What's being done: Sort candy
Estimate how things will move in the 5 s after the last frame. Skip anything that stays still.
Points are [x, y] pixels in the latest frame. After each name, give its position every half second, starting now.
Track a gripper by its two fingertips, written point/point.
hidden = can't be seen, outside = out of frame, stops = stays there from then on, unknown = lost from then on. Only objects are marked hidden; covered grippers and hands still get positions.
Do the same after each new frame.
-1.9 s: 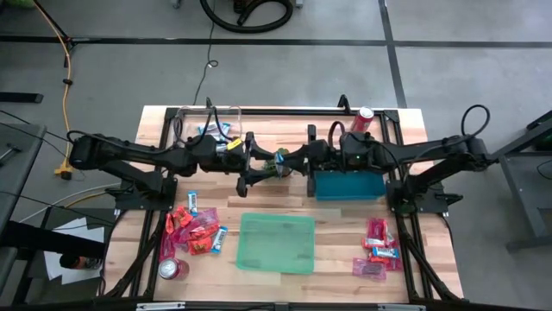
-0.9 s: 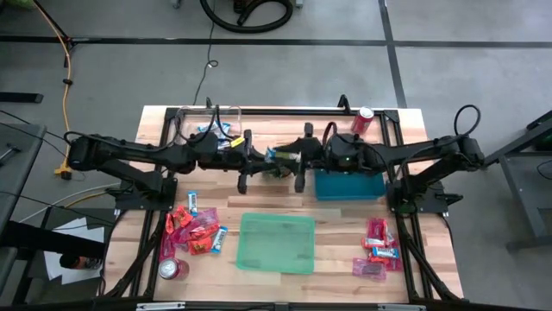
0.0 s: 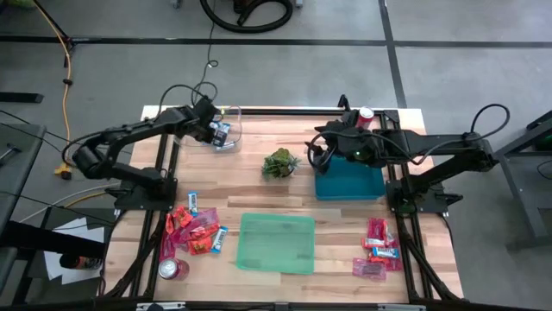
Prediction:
blue and white candy bar: [386, 252] [386, 252] [386, 252] [386, 252] [386, 252] [387, 251] [382, 242] [344, 201] [307, 159] [276, 137] [248, 128]
robot's left gripper: [209, 137]/[211, 138] [200, 131]/[209, 134] [224, 122]/[231, 124] [245, 130]/[249, 136] [246, 129]/[249, 136] [246, 129]/[249, 136] [246, 128]/[249, 135] [258, 140]/[261, 150] [280, 144]/[283, 157] [281, 142]/[284, 155] [282, 148]/[282, 149]
robot's right gripper: [306, 143]/[315, 130] [309, 143]/[317, 130] [334, 177]/[342, 165] [377, 256]/[382, 245] [380, 258]/[388, 248] [382, 254]/[388, 244] [392, 246]/[393, 244] [325, 189]/[325, 189] [291, 142]/[291, 142] [275, 144]/[276, 144] [275, 144]/[277, 142]

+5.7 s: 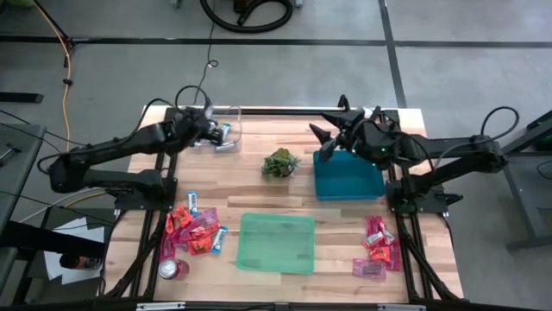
blue and white candy bar: [209, 116] hidden [194, 139] stops
blue and white candy bar: [192, 203] [192, 203] [192, 203] [192, 203] [192, 203] [193, 203] [203, 200] [235, 188] stops
robot's left gripper: [208, 125]/[208, 125] [206, 139]/[207, 139] [208, 130]/[218, 132] [193, 180]/[203, 179] [191, 197]/[203, 197] [185, 203]/[197, 201] [207, 199]/[214, 198] [231, 175]/[231, 175] [227, 174]/[229, 174] [233, 180]/[242, 182] [234, 184]/[244, 186]
robot's right gripper: [311, 125]/[321, 115] [310, 126]/[321, 117] [310, 126]/[321, 117] [311, 129]/[322, 119] [312, 129]/[323, 119] [312, 131]/[323, 121] [314, 132]/[324, 122] [313, 131]/[324, 121] [311, 133]/[321, 124] stops

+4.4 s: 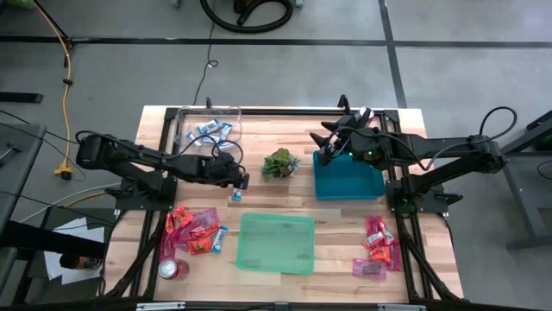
blue and white candy bar: [236, 187] [236, 187] [234, 187] [237, 172] [246, 161] [251, 156] [239, 145] [227, 135] [216, 138] [212, 140] [211, 140]
robot's left gripper: [235, 179]/[243, 180] [232, 183]/[242, 185] [233, 186]/[236, 187] [243, 167]/[243, 167] [245, 164]/[245, 164] [260, 153]/[260, 153] [247, 131]/[247, 131] [216, 131]/[216, 131] [209, 129]/[214, 131] [217, 169]/[225, 174] [206, 239]/[215, 245]
robot's right gripper: [311, 134]/[321, 124] [313, 136]/[323, 126] [314, 136]/[324, 126] [313, 137]/[323, 127] [306, 143]/[314, 133] [277, 167]/[281, 155] [278, 157]/[283, 143] [282, 153]/[288, 140] [282, 152]/[288, 139] [287, 153]/[293, 140] [292, 146]/[298, 133]

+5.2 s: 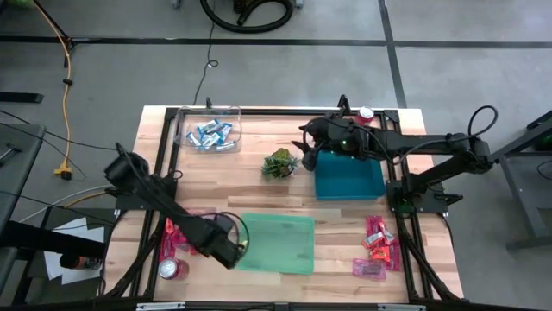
blue and white candy bar: hidden [219, 239] [217, 239] hidden hidden [206, 125] [207, 124] hidden [207, 124] stops
robot's left gripper: [214, 242]/[224, 248] [217, 235]/[227, 239] [214, 236]/[218, 237] [213, 220]/[213, 220] [216, 137]/[216, 137] [213, 107]/[213, 107] [229, 119]/[229, 119] [238, 144]/[238, 144] [231, 181]/[231, 181] [208, 201]/[211, 208] [198, 207]/[205, 216]
robot's right gripper: [292, 142]/[299, 129] [292, 143]/[298, 130] [293, 143]/[299, 131] [294, 145]/[300, 132] [290, 139]/[297, 129] [287, 141]/[294, 131] [287, 140]/[294, 130] [287, 140]/[294, 130] [285, 143]/[291, 134] [285, 151]/[289, 141] [285, 152]/[289, 141]

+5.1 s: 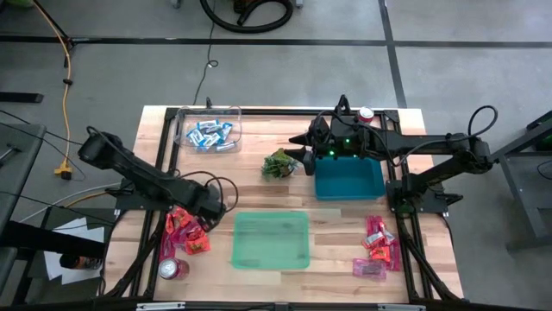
pink candy packet: [202, 216] [201, 215] [231, 180] [258, 150] [269, 136] [273, 136] [286, 139] [310, 145] [330, 152] [330, 162] [331, 172]
robot's left gripper: [198, 207]/[205, 216] [197, 210]/[203, 218] [229, 185]/[229, 185] [262, 152]/[262, 152] [271, 131]/[271, 131] [275, 132]/[275, 132] [278, 135]/[278, 136] [263, 128]/[266, 132] [239, 135]/[245, 141] [242, 146]/[248, 151] [243, 149]/[249, 154]
robot's right gripper: [285, 152]/[289, 141] [285, 153]/[290, 142] [283, 149]/[287, 139] [274, 157]/[277, 147] [275, 149]/[281, 136] [270, 150]/[276, 138] [271, 146]/[273, 141] [291, 137]/[291, 137] [336, 168]/[336, 168] [341, 177]/[344, 177] [335, 172]/[345, 167]

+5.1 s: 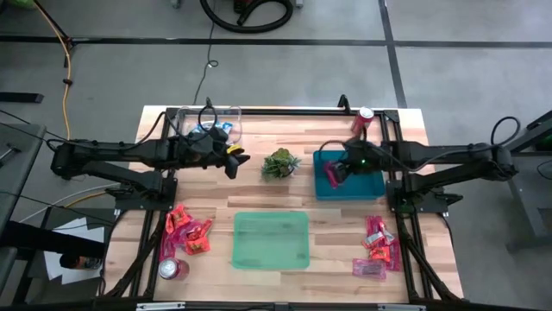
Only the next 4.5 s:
pink candy packet: [188, 232] [188, 232] [188, 232] [188, 232] [187, 232] [192, 231] [199, 231] [238, 199] [278, 168] [283, 168]
red candy bar: [201, 231] [201, 231] [201, 231] [201, 232] [201, 232] [204, 233] [210, 233] [212, 232] stops
robot's left gripper: [244, 152]/[250, 157] [233, 187]/[237, 192] [192, 215]/[200, 220] [189, 219]/[195, 223] [186, 220]/[190, 223] [184, 220]/[187, 222] [208, 217]/[208, 217] [247, 167]/[247, 167] [276, 159]/[276, 159] [283, 157]/[283, 157]
robot's right gripper: [329, 168]/[338, 163] [313, 161]/[318, 155] [314, 162]/[319, 155] [314, 161]/[320, 154] [314, 161]/[320, 154] [314, 160]/[320, 153] [314, 160]/[320, 153] [309, 158]/[312, 151] [296, 170]/[295, 161] [290, 174]/[286, 165]

